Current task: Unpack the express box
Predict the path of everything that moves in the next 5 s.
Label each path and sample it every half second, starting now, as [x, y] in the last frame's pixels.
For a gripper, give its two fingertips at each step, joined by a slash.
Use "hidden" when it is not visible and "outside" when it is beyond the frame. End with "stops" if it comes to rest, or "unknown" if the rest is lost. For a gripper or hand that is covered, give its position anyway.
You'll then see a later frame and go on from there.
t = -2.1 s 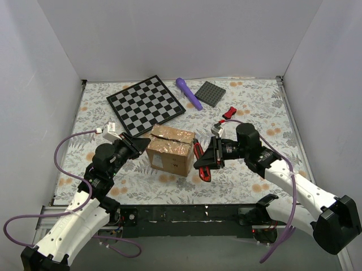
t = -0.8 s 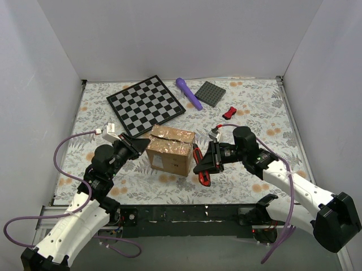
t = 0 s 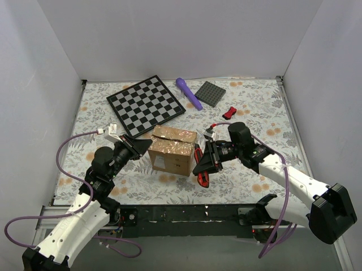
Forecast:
red and black utility knife: [201, 167] [204, 164] [207, 161] [206, 162] [205, 161] [204, 159] [205, 160] [206, 161] [201, 148] [197, 131] [193, 131]
robot's left gripper: [150, 140]/[152, 140] [149, 140]/[151, 139] [130, 126]/[143, 118] [185, 134]/[187, 134] [202, 149]/[203, 152] [205, 147]/[207, 149] [205, 142]/[206, 143] [206, 144]/[206, 145] [194, 130]/[195, 130] [184, 118]/[184, 117] [189, 122]/[190, 122]
robot's right gripper: [193, 172]/[194, 173] [194, 178]/[195, 180] [198, 168]/[200, 168] [198, 171]/[198, 170] [196, 167]/[196, 166] [196, 167]/[196, 167] [197, 169]/[197, 168] [197, 169]/[197, 168] [194, 162]/[196, 160] [201, 139]/[204, 141] [199, 126]/[199, 127]

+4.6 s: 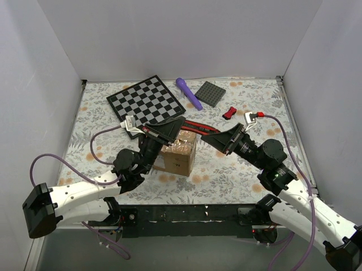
red and black utility knife: [196, 128] [193, 131] [188, 136] [187, 135] [186, 132] [184, 129] [187, 130] [191, 132] [197, 133] [215, 133] [218, 139]
robot's left gripper: [184, 117]/[184, 117] [189, 123]/[189, 123] [180, 127]/[180, 127] [176, 132]/[176, 132] [166, 127]/[166, 126] [169, 124]/[170, 124] [173, 123]/[173, 123] [177, 124]/[178, 124] [167, 124]/[170, 121] [140, 125]/[149, 117] [144, 140]/[157, 135]
robot's right gripper: [202, 135]/[204, 137] [200, 126]/[199, 126] [196, 129]/[195, 129] [192, 134]/[192, 133] [197, 132]/[196, 131] [196, 128]/[196, 129] [197, 121]/[196, 123] [193, 121]/[193, 121] [195, 125]/[195, 126] [223, 127]/[223, 128] [225, 136]/[226, 137]

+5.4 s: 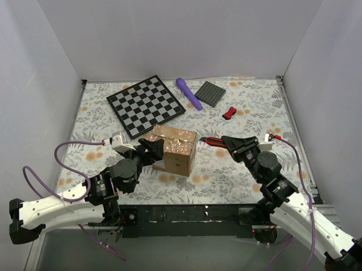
robot's left gripper: [146, 143]/[162, 139] [151, 146]/[167, 142] [149, 148]/[164, 144] [160, 155]/[173, 151] [168, 153]/[178, 147] [172, 152]/[180, 145] [134, 141]/[148, 133] [135, 133]/[155, 127] [153, 130]/[166, 128] [158, 132]/[161, 132] [159, 134]/[160, 134]

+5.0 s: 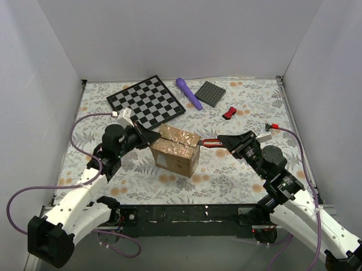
robot's right gripper: [219, 136]/[221, 137] [222, 135]/[223, 137] [219, 132]/[220, 134] [225, 130]/[225, 132] [224, 134]/[225, 136] [225, 132]/[226, 134] [223, 132]/[224, 134] [221, 133]/[222, 135] [219, 136]/[220, 137] [216, 139]/[217, 140] [212, 143]/[213, 144]

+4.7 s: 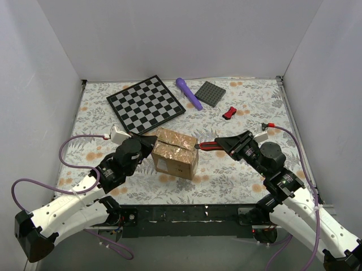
red and black utility knife: [215, 146] [213, 150] [211, 154] [211, 156] [211, 158] [214, 155] [218, 148] [221, 139] [223, 135] [220, 135] [217, 135]
robot's left gripper: [154, 137]/[155, 135] [152, 138]/[153, 137] [151, 139]/[152, 137] [151, 139]/[152, 138] [150, 138]/[151, 137] [146, 139]/[147, 137] [145, 140]/[147, 137] [142, 127]/[152, 118] [192, 136]/[202, 132] stops
robot's right gripper: [215, 140]/[216, 142] [211, 145]/[212, 146] [210, 151]/[211, 152] [211, 157]/[212, 157] [209, 158]/[210, 159] [211, 162]/[212, 162] [221, 146]/[222, 147] [223, 135]/[225, 136] [224, 135]/[225, 135] [217, 137]/[219, 138] [215, 134]/[217, 135]

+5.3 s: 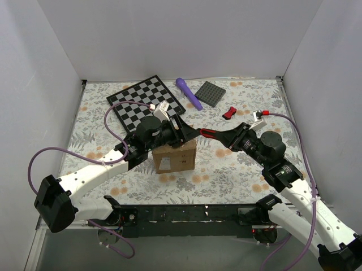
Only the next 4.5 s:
taped cardboard box: [174, 148] [174, 148] [174, 148] [171, 152] [168, 155] [166, 157] [168, 155] stops
red and black utility knife: [215, 134] [213, 134] [210, 133] [209, 139] [210, 145] [209, 147] [210, 144] [212, 143] [219, 146] [215, 153]
robot's left gripper: [190, 136]/[199, 132] [191, 136]/[199, 132] [190, 135]/[199, 131] [186, 132]/[194, 127] [184, 131]/[191, 125] [164, 126]/[179, 118] [153, 147]/[166, 139] [174, 152]/[183, 146] [173, 150]/[184, 146] [159, 139]/[172, 133]
robot's right gripper: [215, 133]/[217, 134] [213, 133]/[215, 134] [210, 132]/[212, 132] [209, 139]/[211, 139] [205, 148]/[207, 148] [206, 147]/[208, 147] [208, 143]/[210, 142] [209, 141]/[212, 141] [218, 144]/[220, 144] [214, 153]/[216, 154]

